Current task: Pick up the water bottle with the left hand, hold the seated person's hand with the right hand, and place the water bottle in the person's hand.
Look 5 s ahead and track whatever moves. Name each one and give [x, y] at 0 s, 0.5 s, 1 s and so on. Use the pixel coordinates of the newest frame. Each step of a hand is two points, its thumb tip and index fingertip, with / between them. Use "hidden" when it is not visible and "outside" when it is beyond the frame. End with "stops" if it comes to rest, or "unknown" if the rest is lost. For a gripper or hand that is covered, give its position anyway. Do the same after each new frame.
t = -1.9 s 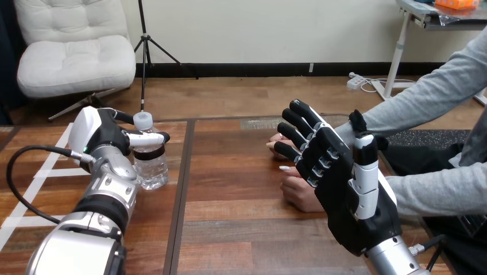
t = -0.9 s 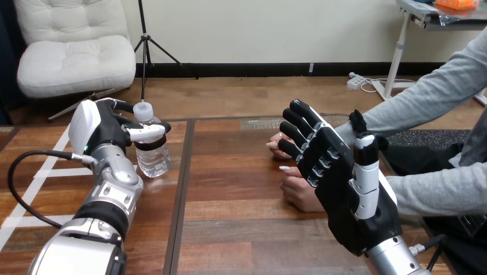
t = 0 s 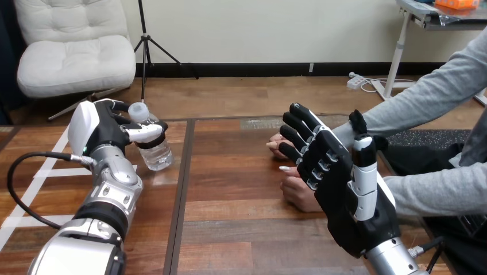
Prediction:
clear water bottle with black band: [151, 138] [151, 134] [153, 125] [154, 119] [154, 109] [155, 100] [156, 100] [156, 105] [159, 109] [160, 115] [160, 122]
left robot hand: [167, 125]/[138, 112] [167, 120]/[136, 108] [168, 110]/[139, 97] [170, 103]/[140, 90] [171, 94]/[140, 81] [172, 86]/[142, 71] [174, 84]/[145, 71] [174, 87]/[145, 75] [177, 92]/[148, 80] [178, 99]/[149, 85] [179, 106]/[150, 91]
right robot hand: [363, 138]/[294, 105] [361, 139]/[294, 106] [348, 140]/[291, 112] [345, 137]/[298, 108] [345, 133]/[301, 102] [339, 134]/[299, 101] [320, 150]/[293, 110] [313, 158]/[301, 111] [311, 163]/[308, 108] [310, 167]/[310, 112] [309, 171]/[311, 116]

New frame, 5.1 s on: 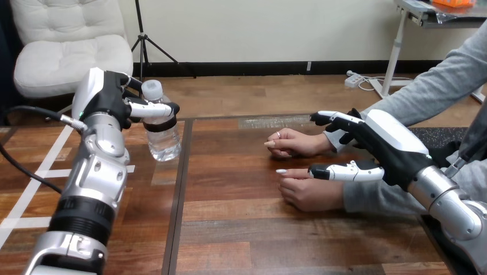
clear water bottle with black band: [161, 123] [155, 129] [153, 132] [154, 133] [154, 135] [154, 136] [154, 136] [154, 136] [154, 136] [154, 134] [155, 132]
left robot hand: [179, 108]/[151, 93] [176, 114]/[149, 98] [174, 116]/[147, 101] [174, 118]/[148, 103] [175, 121]/[148, 105] [175, 122]/[148, 106] [175, 122]/[148, 106] [175, 122]/[148, 106] [175, 122]/[148, 106] [176, 119]/[149, 103] [176, 117]/[150, 101]
right robot hand: [309, 172]/[311, 117] [306, 182]/[307, 127] [304, 193]/[303, 137] [304, 200]/[302, 143] [311, 206]/[306, 148] [323, 217]/[314, 158] [330, 220]/[320, 162] [333, 217]/[323, 161] [336, 218]/[328, 163] [338, 215]/[333, 161] [340, 212]/[339, 159]

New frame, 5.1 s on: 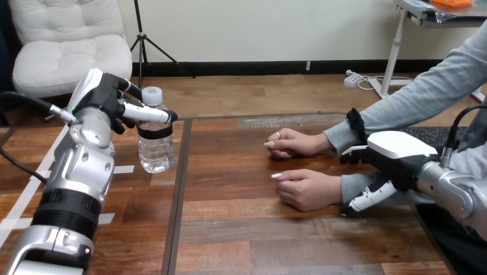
right robot hand: [341, 211]/[340, 159] [336, 208]/[338, 157] [333, 208]/[336, 158] [330, 209]/[333, 160] [328, 210]/[331, 161] [332, 214]/[333, 162] [336, 221]/[335, 162] [337, 219]/[335, 162] [338, 216]/[333, 162] [339, 209]/[333, 162] [337, 201]/[332, 161]
human hand on the left: [272, 175]/[278, 188] [269, 177]/[276, 189] [267, 181]/[275, 191] [265, 184]/[274, 193] [263, 188]/[272, 194] [263, 188]/[272, 194] [263, 186]/[272, 194] [263, 185]/[271, 193] [263, 183]/[271, 191] [262, 181]/[270, 190] [259, 175]/[267, 185]

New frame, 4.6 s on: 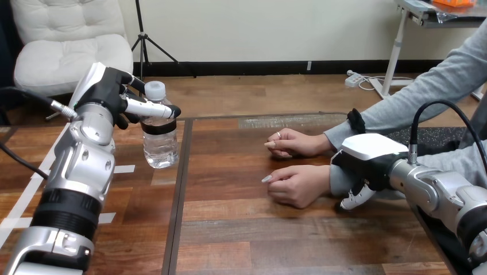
right robot hand: [339, 207]/[333, 162] [336, 200]/[332, 160] [333, 193]/[332, 159] [331, 192]/[331, 158] [330, 191]/[330, 157] [330, 190]/[329, 155] [331, 188]/[328, 154] [331, 186]/[328, 152] [329, 183]/[326, 150] [326, 182]/[325, 148] [323, 180]/[322, 146]
human hand on the left: [262, 181]/[270, 190] [259, 174]/[267, 184] [256, 166]/[263, 179] [254, 164]/[259, 178] [253, 160]/[248, 175] [252, 157]/[243, 177] [252, 154]/[239, 179] [251, 151]/[236, 181] [250, 147]/[233, 176] [247, 146]/[231, 176] [244, 143]/[228, 172]

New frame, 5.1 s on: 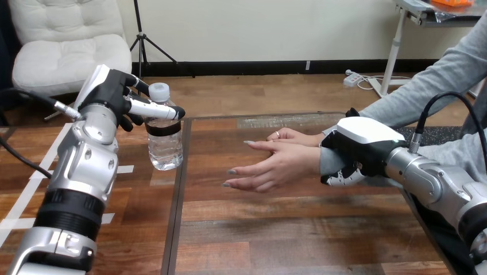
clear water bottle with black band: [164, 128] [165, 130] [170, 131] [172, 132] [174, 133] [175, 133] [176, 132] [178, 133] [182, 135] [184, 137] [187, 138]
left robot hand: [185, 113]/[157, 96] [186, 115]/[159, 98] [191, 116]/[164, 100] [193, 117]/[165, 100] [195, 117]/[167, 101] [196, 117]/[168, 101] [196, 117]/[169, 100] [199, 117]/[171, 101] [202, 120]/[174, 103] [204, 121]/[177, 105] [207, 123]/[179, 106]
right robot hand: [322, 180]/[321, 146] [320, 180]/[319, 145] [318, 181]/[317, 145] [317, 180]/[316, 145] [316, 180]/[315, 144] [314, 180]/[313, 144] stops
human hand on the left: [243, 142]/[228, 172] [241, 141]/[224, 173] [238, 143]/[220, 175] [237, 142]/[218, 174] [236, 141]/[216, 173] [234, 141]/[214, 173] [233, 141]/[212, 173] [234, 139]/[213, 170] stops

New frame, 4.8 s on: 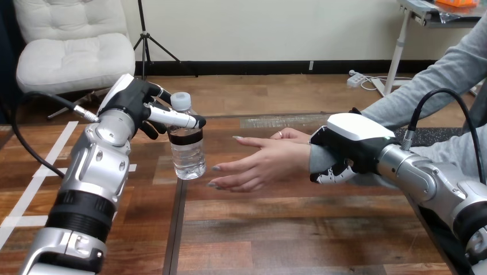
clear water bottle with black band: [186, 137] [189, 139] [193, 140] [200, 139] [207, 139] [212, 138] [215, 138] [220, 139] [224, 141] stops
left robot hand: [205, 122]/[178, 106] [209, 123]/[181, 106] [212, 124]/[184, 106] [218, 123]/[190, 105] [225, 122]/[197, 104] [229, 121]/[201, 103] [233, 121]/[205, 102] [237, 122]/[209, 104] [241, 124]/[213, 106] stops
right robot hand: [311, 179]/[310, 142] [311, 178]/[310, 142] [310, 178]/[310, 141] [309, 178]/[308, 142] [307, 179]/[307, 143] [305, 180]/[305, 143] [303, 180]/[303, 143] [300, 179]/[300, 143] [298, 178]/[298, 142] stops
human hand on the left: [232, 137]/[212, 167] [232, 137]/[211, 168] [232, 138]/[209, 168] [231, 140]/[208, 170] [230, 143]/[207, 172] [230, 144]/[207, 173] [232, 144]/[208, 171] [235, 145]/[208, 167] [238, 147]/[208, 163] stops

